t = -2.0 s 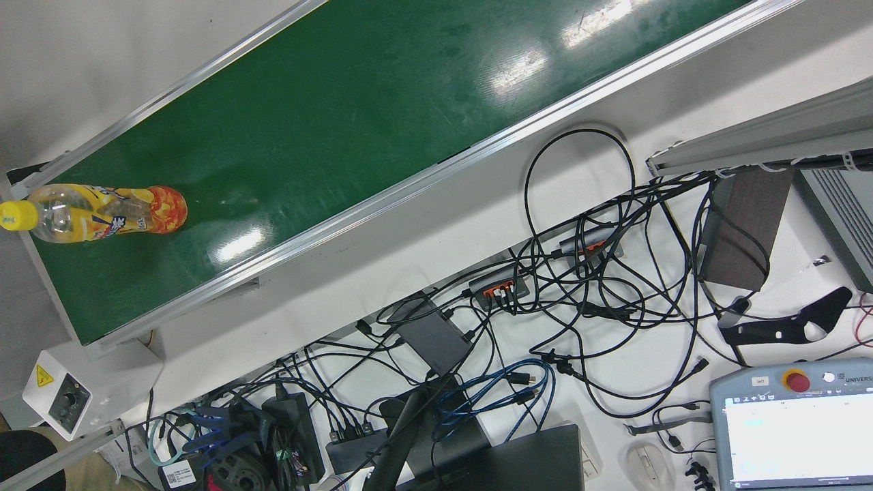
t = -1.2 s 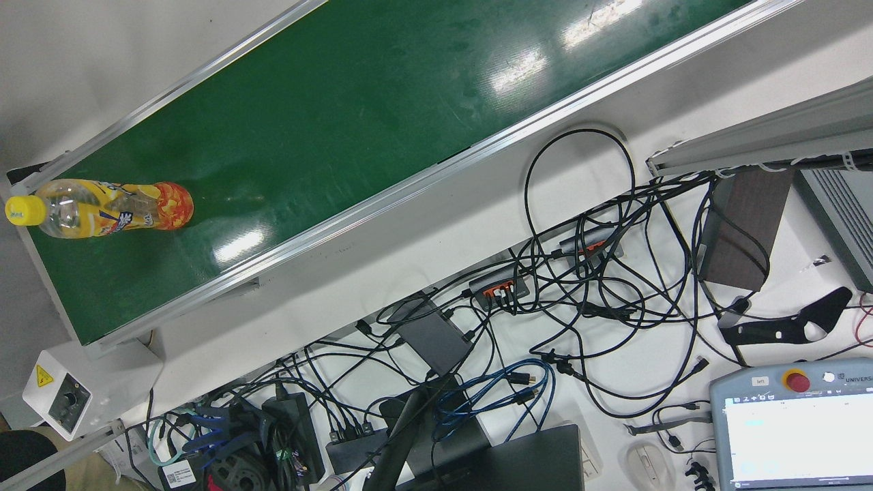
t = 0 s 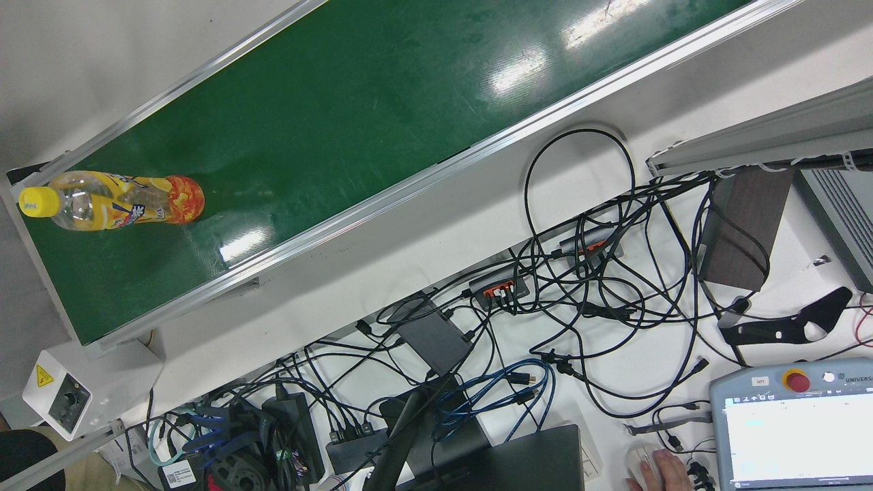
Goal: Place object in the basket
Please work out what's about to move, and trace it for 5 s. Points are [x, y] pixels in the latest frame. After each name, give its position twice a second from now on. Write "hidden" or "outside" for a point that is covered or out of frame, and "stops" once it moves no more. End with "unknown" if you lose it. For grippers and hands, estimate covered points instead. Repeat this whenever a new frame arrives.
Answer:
plastic bottle with yellow cap: [116, 202] [121, 198] [126, 195] [131, 192] [135, 188] [140, 186] [145, 183] [150, 179] [155, 176] [160, 173] [165, 169]

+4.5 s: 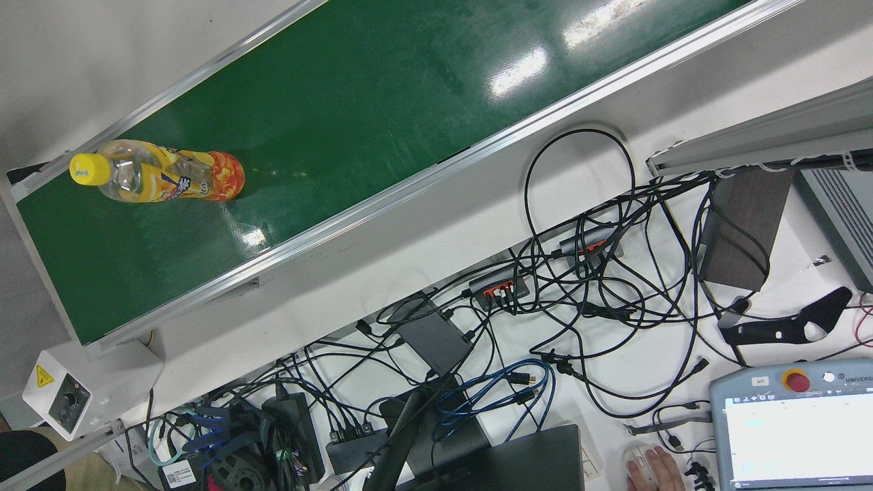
plastic bottle with yellow cap: [160, 173] [165, 170] [171, 166] [176, 163] [182, 160] [187, 157] [193, 153] [198, 149] [204, 146] [209, 142] [215, 138]

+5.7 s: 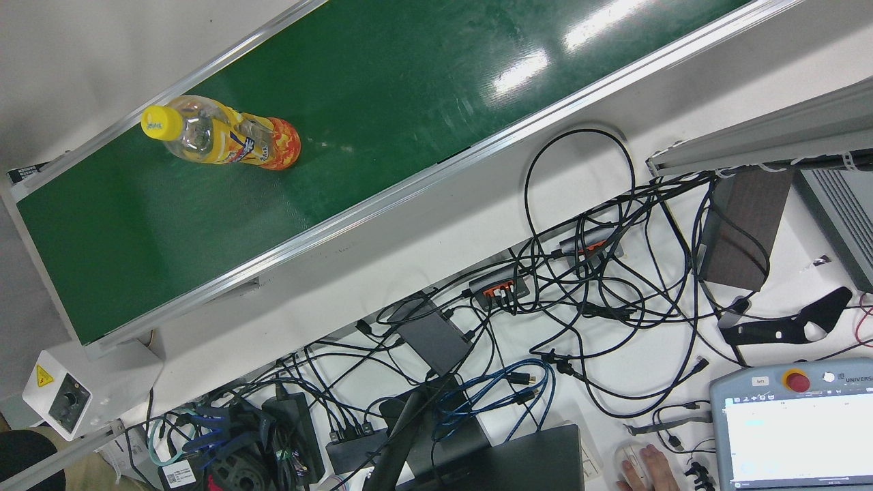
plastic bottle with yellow cap: [222, 134] [227, 131] [232, 128] [238, 125] [244, 121] [250, 118] [255, 114] [261, 110] [266, 106] [272, 102] [279, 99]

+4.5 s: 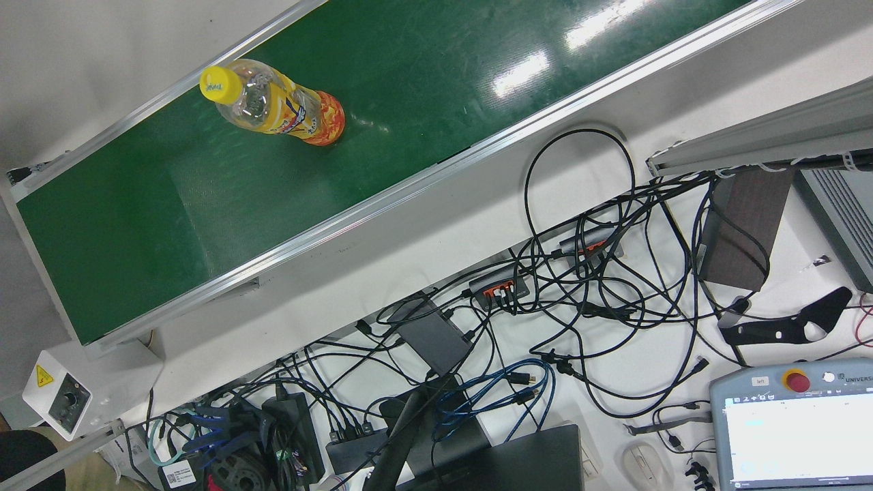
plastic bottle with yellow cap: [271, 102] [278, 99] [285, 95] [291, 92] [297, 88] [303, 84] [309, 80] [315, 76] [322, 72] [328, 68] [334, 65]

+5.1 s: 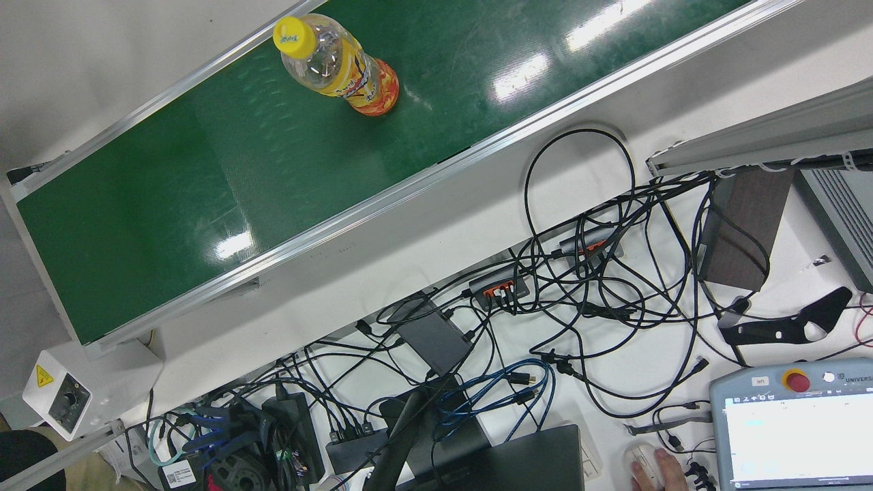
plastic bottle with yellow cap: [336, 64] [342, 60] [349, 56] [356, 52] [363, 48] [369, 45] [376, 41] [383, 38] [390, 34] [397, 29] [404, 25]

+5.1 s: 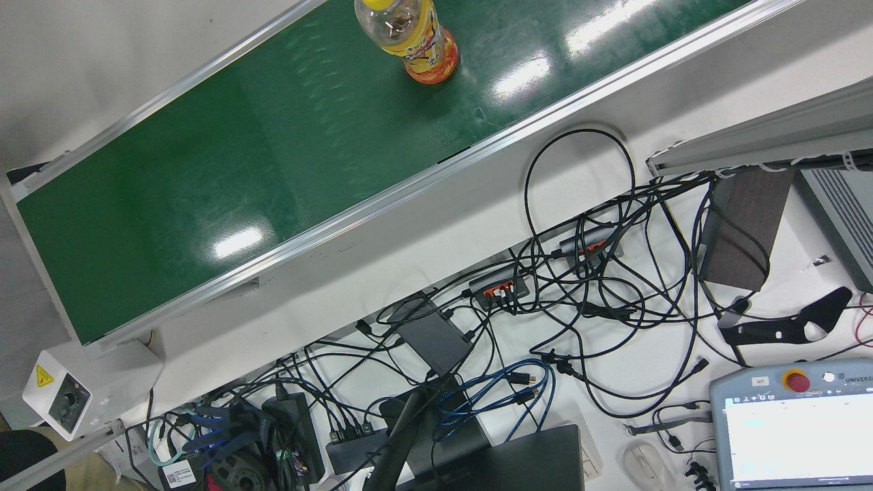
plastic bottle with yellow cap: [405, 25] [412, 20] [419, 17] [426, 13] [433, 9] [440, 5] [448, 1] [454, 0] [462, 0] [470, 0] [477, 0]

